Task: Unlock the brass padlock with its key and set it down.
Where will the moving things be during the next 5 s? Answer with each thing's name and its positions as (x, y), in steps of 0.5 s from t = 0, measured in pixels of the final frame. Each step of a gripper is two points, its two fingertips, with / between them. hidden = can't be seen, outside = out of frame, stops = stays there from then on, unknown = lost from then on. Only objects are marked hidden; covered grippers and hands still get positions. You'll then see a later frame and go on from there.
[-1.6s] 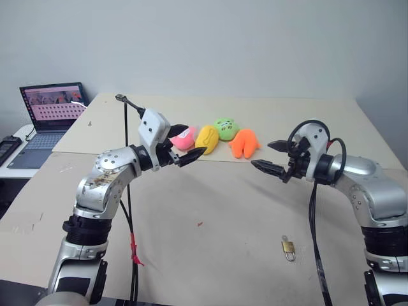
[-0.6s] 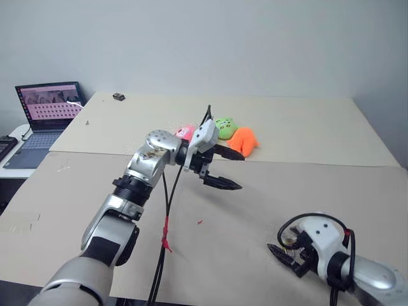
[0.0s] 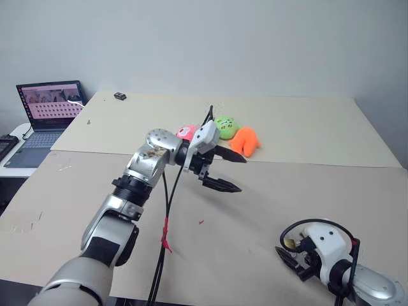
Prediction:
brass padlock: (290, 247) (290, 247) (291, 247) (275, 237) (242, 221) (216, 208) (215, 208) (215, 208) (215, 207) (219, 202) (228, 192)
small silver key: (286, 237) (286, 238) (286, 239) (268, 231) (234, 217) (207, 207) (206, 208) (206, 208) (206, 207) (210, 200) (219, 190)
left gripper: (247, 161)/(242, 191) (244, 161)/(239, 190) (241, 160)/(237, 189) (227, 164)/(226, 192) (197, 173)/(201, 201) (174, 179)/(182, 207) (181, 173)/(188, 201) (184, 171)/(190, 200) (183, 169)/(188, 198) (180, 168)/(187, 194) (184, 169)/(194, 190)
right gripper: (299, 234)/(275, 247) (297, 238)/(278, 248) (295, 241)/(282, 248) (277, 231)/(268, 240) (242, 214)/(236, 228) (214, 199)/(210, 218) (217, 194)/(211, 215) (216, 191)/(207, 212) (220, 196)/(212, 215) (221, 197)/(216, 206) (229, 187)/(226, 197)

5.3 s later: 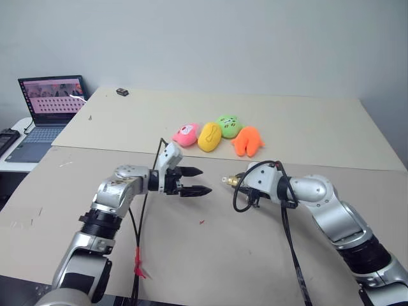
brass padlock: (235, 182) (236, 177) (235, 177) (240, 176) (250, 173) (246, 174) (238, 177) (237, 176) (237, 175) (239, 173) (240, 173)
small silver key: (225, 180) (226, 175) (225, 176) (229, 174) (239, 171) (234, 173) (227, 175) (225, 175) (225, 173) (228, 171) (228, 171)
left gripper: (203, 172)/(212, 190) (218, 171)/(229, 182) (220, 169)/(225, 175) (218, 169)/(221, 171) (206, 163)/(208, 165) (211, 167)/(213, 165) (221, 174)/(224, 171) (224, 176)/(226, 173) (225, 177)/(227, 175) (228, 172)/(230, 174) (228, 171)/(230, 173)
right gripper: (235, 175)/(231, 186) (236, 170)/(233, 182) (235, 171)/(232, 183) (239, 170)/(236, 181) (249, 167)/(246, 179) (245, 168)/(241, 180) (237, 171)/(234, 183) (235, 170)/(233, 182) (235, 169)/(233, 181) (238, 167)/(235, 180) (239, 167)/(235, 179)

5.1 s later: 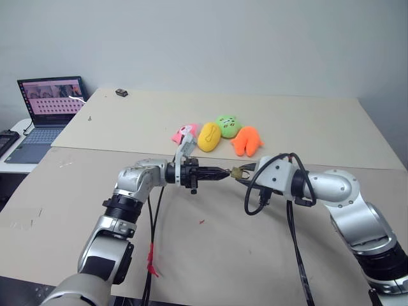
brass padlock: (240, 173) (242, 170) (238, 174) (238, 175) (240, 172) (235, 179) stops
small silver key: (228, 171) (231, 168) (228, 172) (227, 172) (228, 170) (223, 177) stops
left gripper: (228, 171)/(230, 173) (230, 168)/(233, 170) (228, 172)/(229, 174) (227, 172)/(229, 175) (229, 170)/(231, 172) (221, 177)/(222, 179) (228, 179)/(231, 181) (234, 173)/(236, 177) (233, 176)/(235, 178) stops
right gripper: (238, 167)/(235, 179) (241, 164)/(238, 176) (238, 168)/(235, 180) (237, 169)/(234, 181) (239, 166)/(235, 178) (233, 173)/(230, 185) (233, 173)/(230, 185) (234, 172)/(229, 185) (233, 173)/(229, 185) (233, 172)/(229, 184) (235, 164)/(228, 189)

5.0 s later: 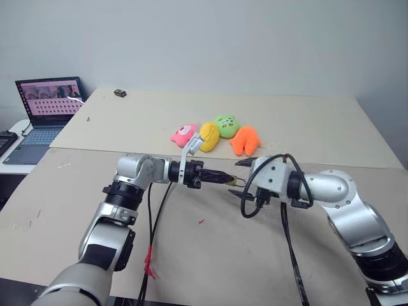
brass padlock: (235, 181) (232, 181) (234, 182) (238, 180) (237, 183) (233, 189) (227, 195) (233, 206) (234, 214) stops
small silver key: (223, 178) (220, 177) (222, 178) (226, 175) (226, 177) (222, 182) (217, 188) (222, 200) (224, 211) (222, 215) (224, 215)
left gripper: (233, 177)/(234, 179) (229, 176)/(231, 179) (232, 178)/(234, 180) (237, 175)/(238, 178) (237, 177)/(239, 179) (233, 183)/(235, 185) (227, 188)/(228, 190) (233, 199)/(234, 201) (236, 205)/(229, 209) (211, 190)/(208, 199) (177, 171)/(190, 184)
right gripper: (235, 164)/(228, 189) (247, 169)/(243, 180) (243, 177)/(242, 180) (242, 175)/(240, 179) (242, 179)/(241, 183) (251, 172)/(246, 183) (264, 158)/(253, 179) (267, 152)/(253, 178) (265, 153)/(250, 178) (265, 159)/(251, 184) (265, 168)/(253, 193)

